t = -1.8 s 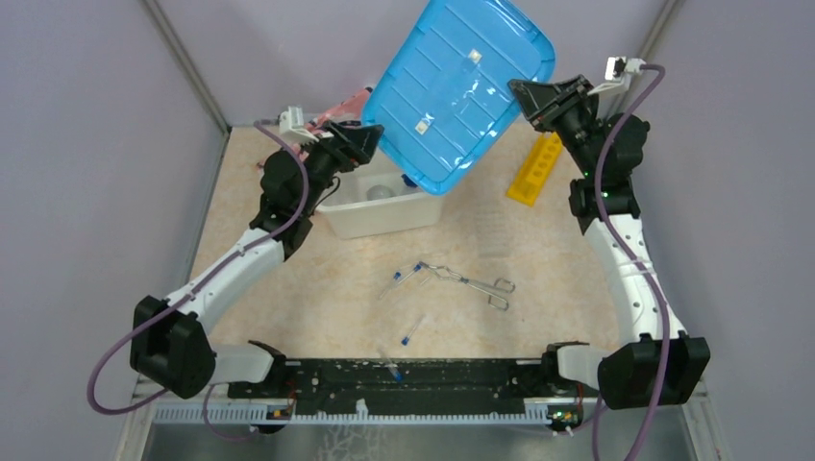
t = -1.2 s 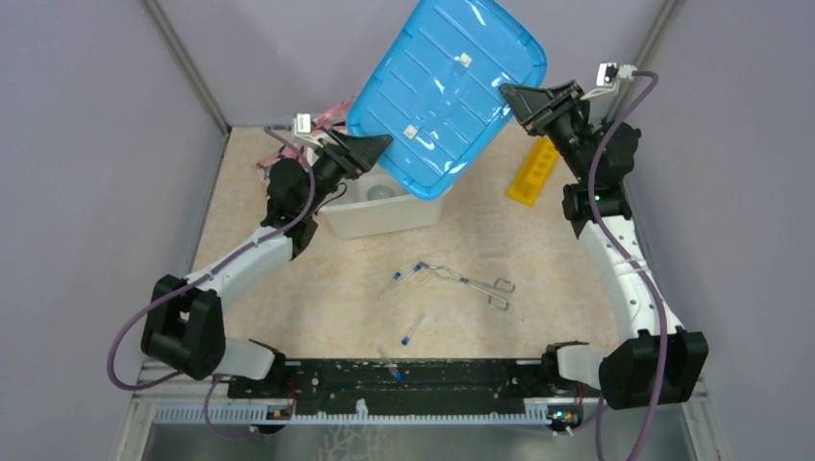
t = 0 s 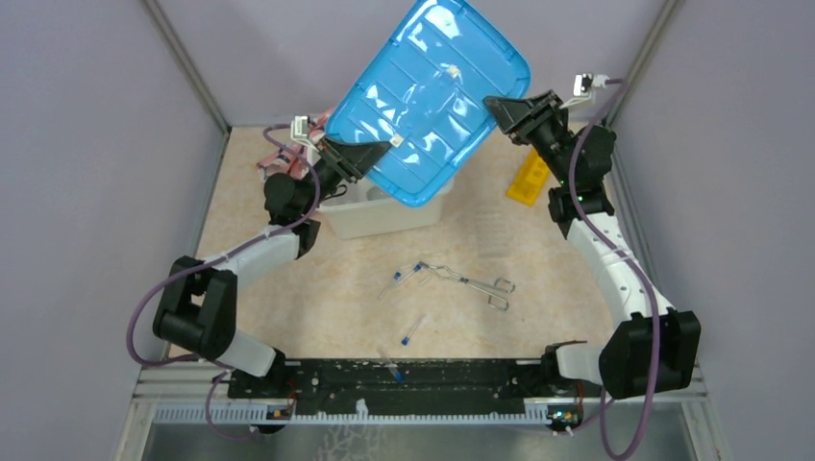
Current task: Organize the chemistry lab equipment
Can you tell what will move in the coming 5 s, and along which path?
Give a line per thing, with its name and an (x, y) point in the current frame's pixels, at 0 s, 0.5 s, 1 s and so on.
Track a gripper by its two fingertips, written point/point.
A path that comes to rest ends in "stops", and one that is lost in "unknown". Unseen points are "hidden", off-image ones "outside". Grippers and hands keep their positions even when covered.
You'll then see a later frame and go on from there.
blue plastic lid: (428, 99) (400, 82) (379, 78) (362, 85) (350, 90) (338, 86) (333, 85) (328, 84) stops
robot's left gripper: (387, 141)/(387, 141) (368, 124)/(369, 124) (352, 123)/(355, 123) (342, 133)/(346, 134) (333, 136)/(337, 136) (319, 127)/(323, 127) (315, 125)/(320, 125) (312, 127)/(317, 126) stops
robot's right gripper: (486, 98)/(491, 101) (481, 114)/(498, 119) (454, 160)/(474, 157) (435, 221)/(453, 212) (423, 244)/(440, 234) (398, 292)/(411, 279) (382, 325)/(396, 312) (381, 346)/(394, 333) (377, 352)/(390, 339) (378, 357)/(389, 345) (383, 352)/(386, 349)

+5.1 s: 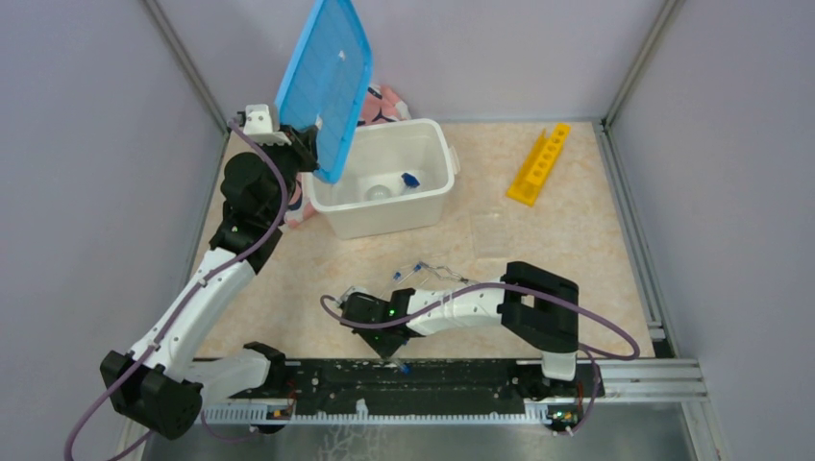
blue-capped test tube: (395, 360) (401, 348) (417, 285) (445, 249) (461, 237) stops
robot's right gripper: (384, 352)/(386, 349) (388, 340)/(391, 337) (404, 267)/(407, 266) (444, 235)/(447, 234) (458, 229)/(462, 229) (457, 225)/(465, 224) (460, 229)/(472, 227) (449, 261)/(457, 256) (448, 274)/(453, 270) stops

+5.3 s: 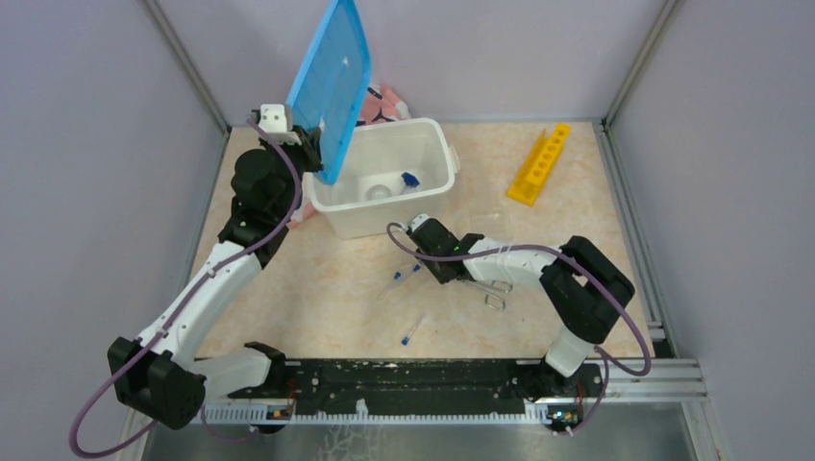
robot's right gripper: (442, 271)/(446, 268) (440, 272)/(443, 269) (435, 272)/(438, 270) (433, 271)/(440, 265) (433, 272)/(439, 266) (427, 263)/(433, 258) (423, 267)/(428, 261) (420, 264)/(425, 259) (417, 261)/(422, 256) (419, 257)/(424, 252) (421, 255)/(427, 249)

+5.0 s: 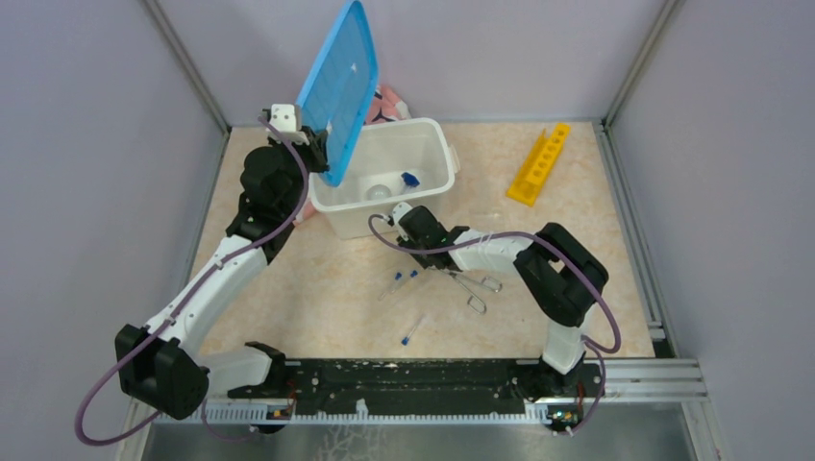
blue plastic lid: (337, 92) (339, 93) (338, 92) (338, 90) (336, 87) (329, 77) (320, 68) (312, 63) (305, 62) (298, 59) (295, 59)
metal crucible tongs: (456, 278) (456, 278) (456, 277) (456, 277) (454, 271) (443, 238) (424, 182) (403, 144) (392, 151) (378, 169) hidden
robot's left gripper: (320, 130)/(325, 130) (321, 130)/(326, 131) (322, 131)/(327, 131) (322, 131)/(327, 131) (320, 127)/(325, 127) (315, 116)/(319, 116) (306, 107)/(311, 107) (298, 104)/(304, 104) (294, 107)/(300, 107) (289, 107)/(295, 107) (287, 114)/(292, 113)
robot's right gripper: (421, 255)/(427, 249) (420, 252)/(426, 245) (419, 248)/(421, 246) (424, 247)/(425, 246) (429, 228)/(430, 227) (424, 187)/(424, 186) (405, 110)/(406, 109) (386, 81)/(387, 81) (368, 108)/(369, 107) (357, 147)/(357, 147) (347, 176)/(348, 175)

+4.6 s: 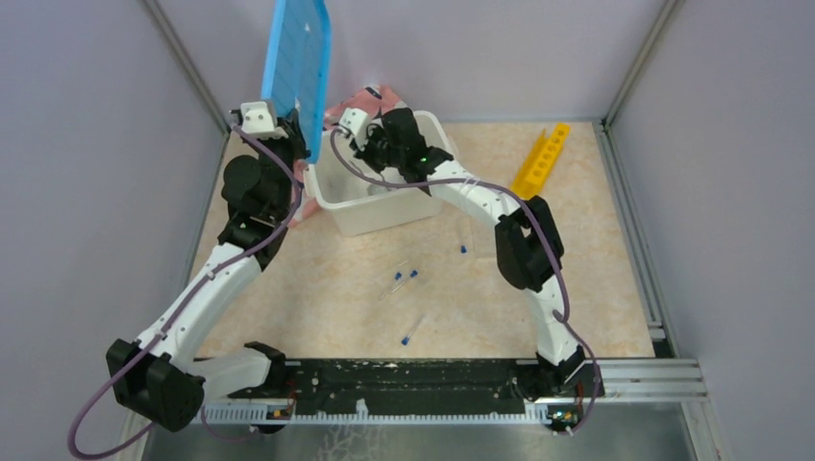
blue plastic lid: (297, 59) (294, 59) (292, 59) (300, 57) (334, 66) (363, 83) (379, 101) (396, 114) (402, 116) (407, 122) (411, 129)
robot's left gripper: (289, 109)/(294, 109) (286, 113)/(292, 112) (286, 113)/(291, 112) (286, 110)/(292, 110) (323, 124)/(329, 125) (330, 134)/(335, 136) (349, 145)/(353, 147) (366, 151)/(370, 154) (371, 153)/(374, 155) (379, 156)/(382, 158) (385, 162)/(388, 164)
robot's right gripper: (355, 155)/(355, 154) (347, 178)/(347, 178) (347, 182)/(351, 173) (353, 158)/(363, 146) (391, 95)/(412, 91) (439, 95)/(456, 100) (438, 87)/(453, 94) (438, 88)/(451, 95) (449, 93)/(461, 102) (446, 91)/(458, 100) (453, 105)/(456, 109)

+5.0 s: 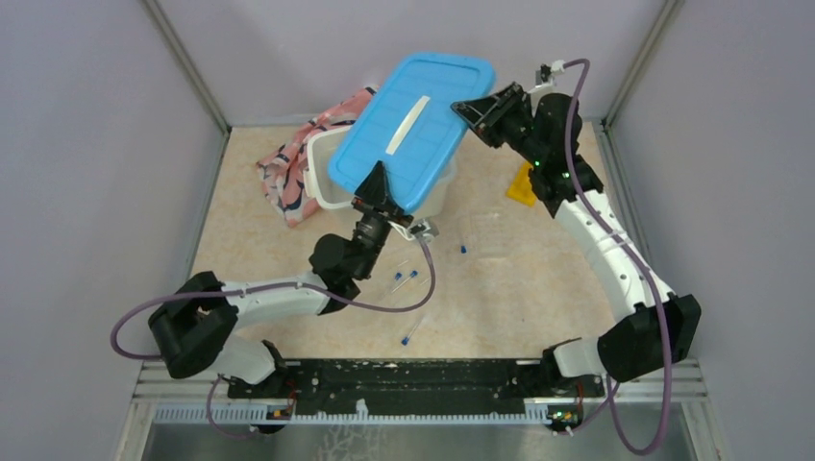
blue plastic lid: (411, 130) (415, 105) (406, 97) (401, 100) (414, 92) (416, 92) (413, 97) (411, 106) (404, 113) (394, 120) (384, 127)
robot's left gripper: (384, 162)/(388, 164) (341, 140)/(367, 144) (339, 146)/(375, 155) (326, 154)/(368, 164) (313, 162)/(352, 170) (306, 160)/(347, 166) (324, 157)/(357, 155) (322, 174)/(343, 159) (330, 175)/(339, 157) (338, 171)/(345, 153) (343, 151)/(344, 149)
robot's right gripper: (453, 107)/(456, 111) (462, 99)/(462, 104) (461, 88)/(460, 92) (454, 90)/(452, 94) (468, 77)/(466, 81) (469, 77)/(468, 81) (456, 89)/(455, 93) (454, 102)/(453, 105) (448, 114)/(447, 117) (437, 117)/(436, 120) (429, 128)/(428, 131)

